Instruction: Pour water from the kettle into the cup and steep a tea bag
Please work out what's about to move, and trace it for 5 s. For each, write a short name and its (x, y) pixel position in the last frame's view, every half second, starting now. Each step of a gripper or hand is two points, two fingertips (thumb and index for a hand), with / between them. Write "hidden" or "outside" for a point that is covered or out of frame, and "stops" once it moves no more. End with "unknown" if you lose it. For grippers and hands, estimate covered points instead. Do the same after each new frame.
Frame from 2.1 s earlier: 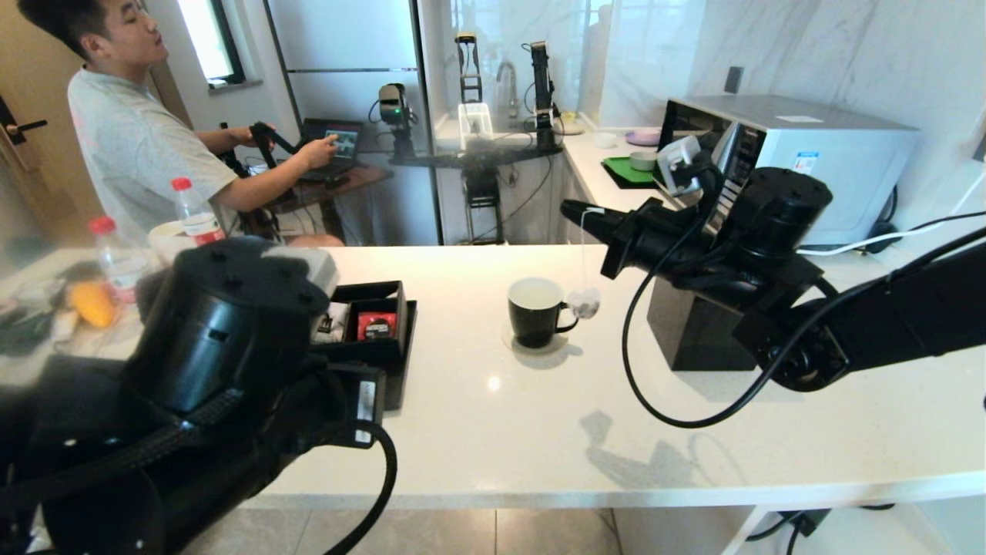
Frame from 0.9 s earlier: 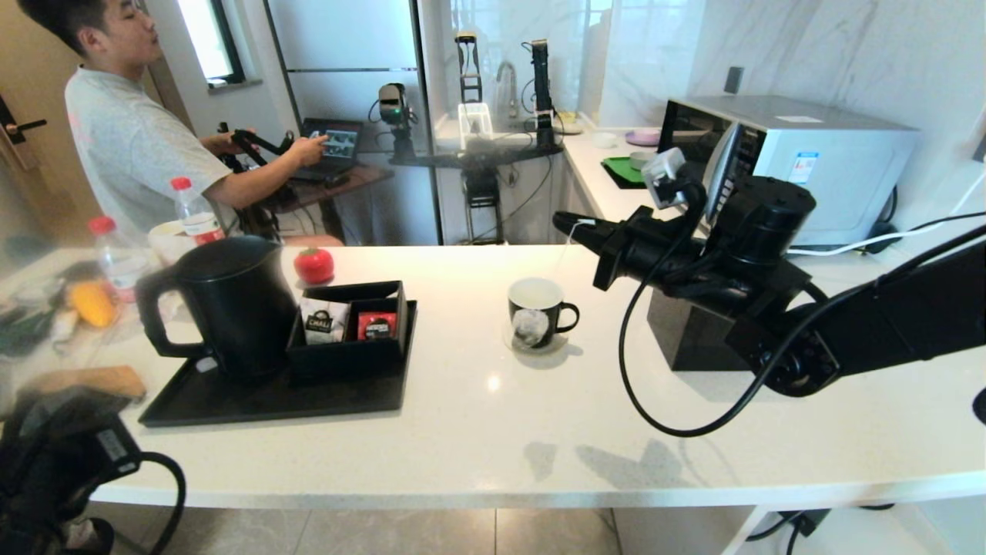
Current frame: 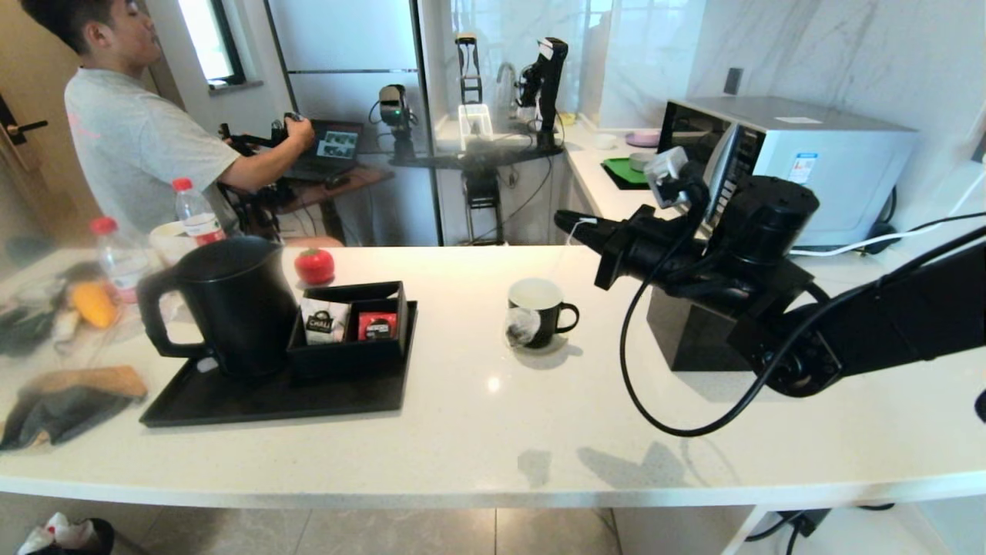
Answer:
tea bag: (522, 325) (574, 320) (552, 322) (530, 309) (545, 303) (558, 297) (530, 286) (549, 291) hidden hidden hidden
hand on the right: (294, 119)/(305, 120) (293, 104)/(305, 104) (294, 103)/(306, 103) (301, 103)/(314, 102) (308, 108)/(320, 108) (315, 112)/(327, 114) (323, 111)/(334, 114) (327, 111)/(339, 114) (327, 111)/(339, 114) (318, 116)/(330, 120) (306, 112)/(318, 116)
robot's left gripper: (30, 551)/(33, 551) outside outside outside outside outside stops
robot's right gripper: (559, 202)/(560, 201) (560, 206)/(561, 205) (559, 206)/(560, 205) (567, 188)/(569, 187) (558, 184)/(560, 183) (551, 193)/(552, 192) (542, 177)/(543, 177) (535, 203)/(536, 203) (534, 217)/(535, 216) (536, 251)/(537, 250) (542, 196)/(543, 195)

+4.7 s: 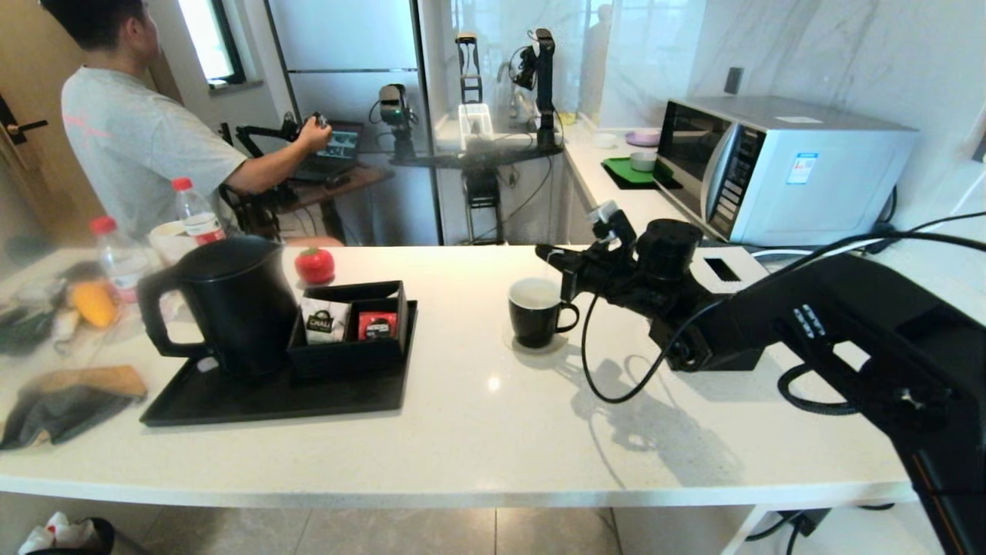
tea bag: hidden hidden hidden hidden (550, 295) (558, 276) (558, 279) hidden hidden hidden hidden
hand on the right: (314, 119)/(327, 123) (301, 109)/(313, 113) (289, 99)/(300, 103) (289, 106)/(300, 106) (299, 121)/(310, 118) (308, 126)/(318, 123) (311, 127)/(321, 123) (314, 127)/(325, 124) (317, 128)/(328, 125) stops
robot's right gripper: (538, 238)/(539, 237) (543, 180)/(544, 179) (541, 209)/(542, 209) (541, 236)/(542, 235) (548, 191)/(549, 190) (550, 175)/(552, 175) (548, 182)/(550, 181) (545, 199)/(546, 198) (538, 252)/(539, 251) (534, 264)/(535, 263) (532, 218)/(533, 217)

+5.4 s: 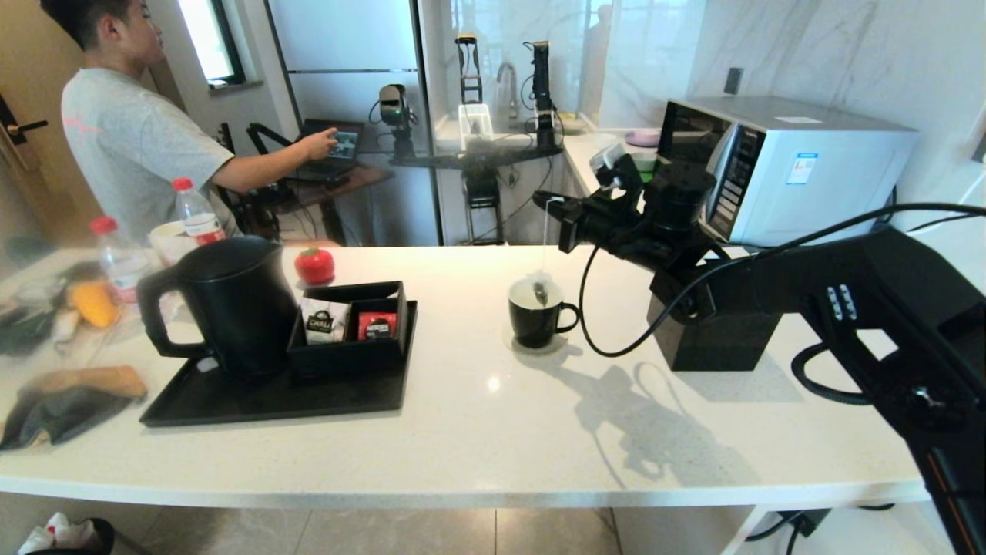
tea bag: (541, 287) (550, 288) (553, 292) (563, 283) (568, 278) (588, 262) (652, 226) (703, 222) (720, 239) (736, 256) (759, 271)
hand on the right: (325, 133)/(336, 129) (325, 133)/(336, 129) (325, 133)/(336, 129) (325, 132)/(336, 129) (325, 132)/(337, 127) (323, 128)/(334, 123) (316, 119)/(326, 115) (315, 112)/(327, 109) (323, 112)/(336, 112) (330, 111)/(346, 115) (335, 110)/(353, 115)
robot's right gripper: (537, 182)/(538, 181) (548, 196)/(550, 196) (556, 198)/(557, 197) (571, 186)/(572, 185) (573, 182)/(574, 182) (594, 159)/(595, 158) (671, 107)/(673, 107) (724, 106)/(726, 106) (738, 143)/(739, 142) (765, 156)/(766, 156) (799, 149)/(800, 148)

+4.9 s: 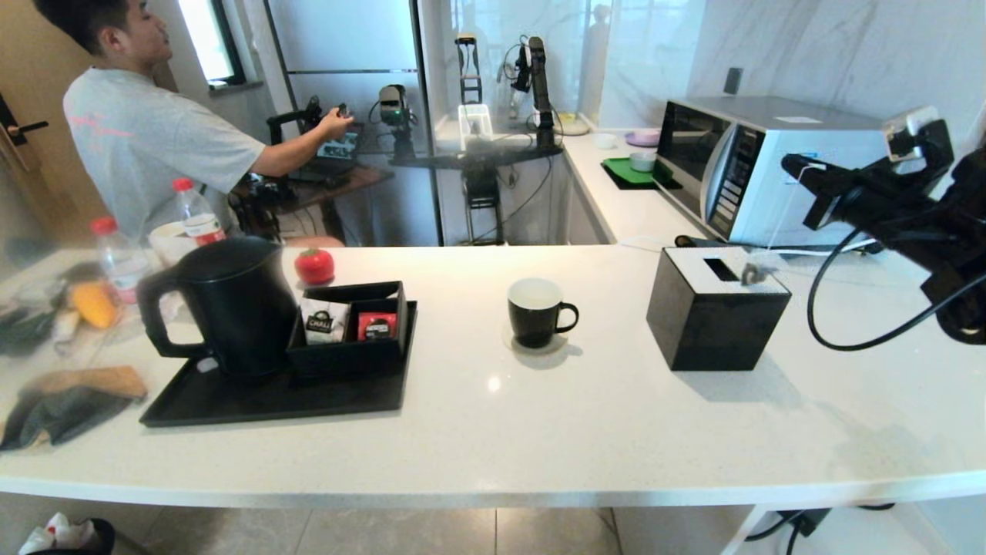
tea bag: (758, 270) (761, 272) (758, 261) (741, 263) (727, 270) stops
hand on the right: (334, 111)/(353, 117) (336, 106)/(354, 111) (339, 105)/(356, 109) (336, 100)/(351, 103) (333, 99)/(349, 100) (333, 100)/(348, 102) (336, 101)/(352, 105) (337, 100)/(353, 103) (333, 100)/(348, 103) (314, 103)/(329, 108) (292, 116)/(307, 121)
robot's right gripper: (795, 147)/(796, 146) (791, 165)/(792, 165) (782, 138)/(784, 137) (762, 142)/(764, 142) (749, 171)/(750, 170) (730, 197)/(731, 196) (724, 189)/(725, 188) (726, 159)/(727, 158) (720, 206)/(721, 205) (722, 214)/(723, 213) (745, 151)/(746, 150)

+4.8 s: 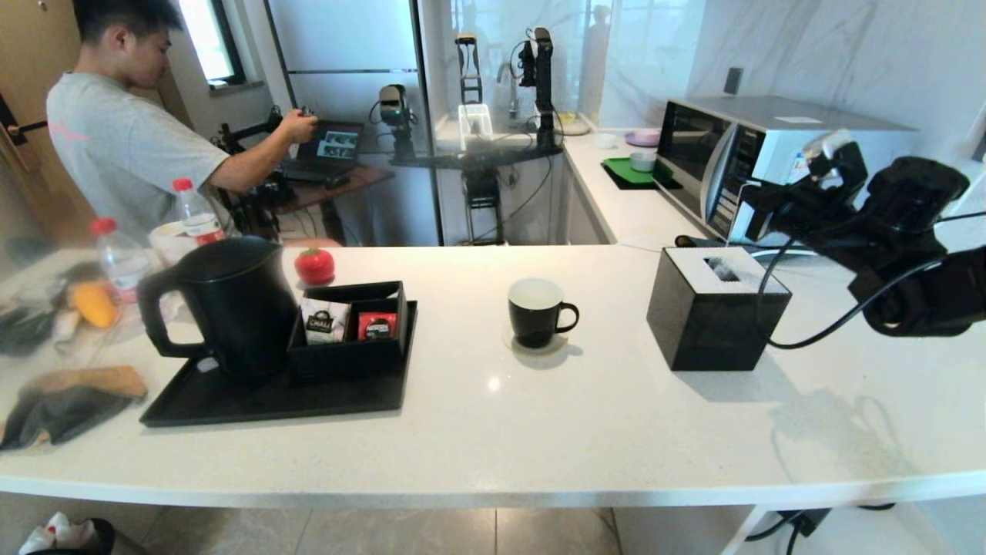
hand on the right: (299, 111)/(314, 117) (282, 123)/(297, 127) (277, 129)/(292, 132) (273, 135)/(289, 136) (270, 140)/(285, 140) (277, 167)/(291, 170) (285, 193)/(298, 199) (283, 224)/(295, 230) (280, 236)/(293, 240) stops
hand on the left: outside outside outside outside outside outside outside (219, 151)/(228, 150) (250, 147)/(263, 140) outside outside
robot's right gripper: (736, 166)/(737, 166) (744, 162)/(745, 161) (743, 179)/(745, 178) (733, 207)/(735, 206) (736, 216)/(738, 215) (758, 222)/(792, 208) (777, 230)/(829, 208) (774, 246)/(832, 220) (775, 260)/(835, 234) (768, 284)/(825, 257) (765, 303)/(819, 275)

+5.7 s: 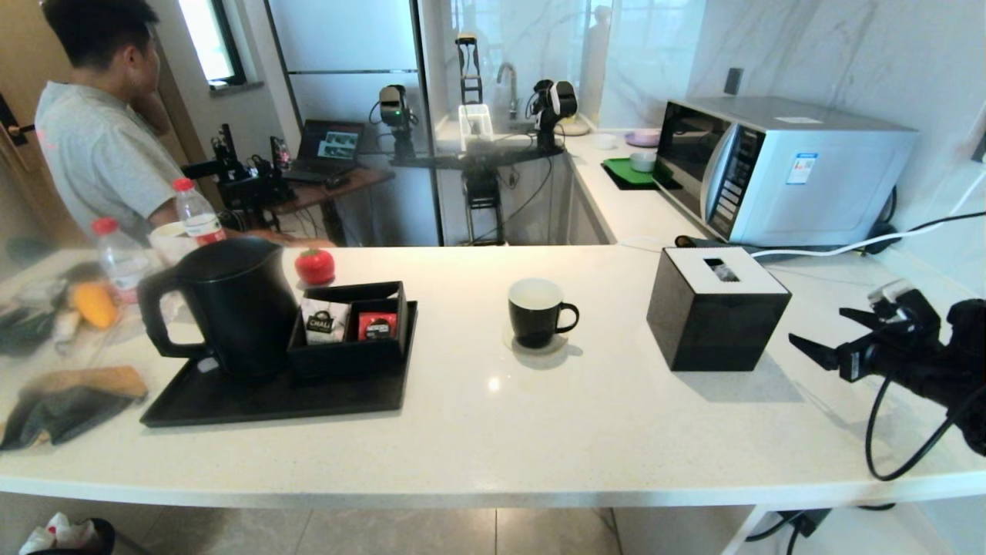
hand on the right: (280, 236)/(294, 240) (279, 233)/(290, 239) (272, 224)/(281, 232) (267, 224)/(278, 234) (264, 224)/(275, 233) (266, 221)/(277, 232) (259, 224)/(269, 233) outside outside outside outside
robot's right gripper: (795, 328)/(854, 303) (855, 291)/(892, 280) (880, 176)/(882, 176) (772, 202)/(773, 202) (767, 215)/(768, 215) (750, 217)/(751, 218) (746, 222)/(747, 223) (726, 225)/(727, 226) (722, 246)/(724, 247) (723, 265)/(724, 266) (735, 212)/(736, 213)

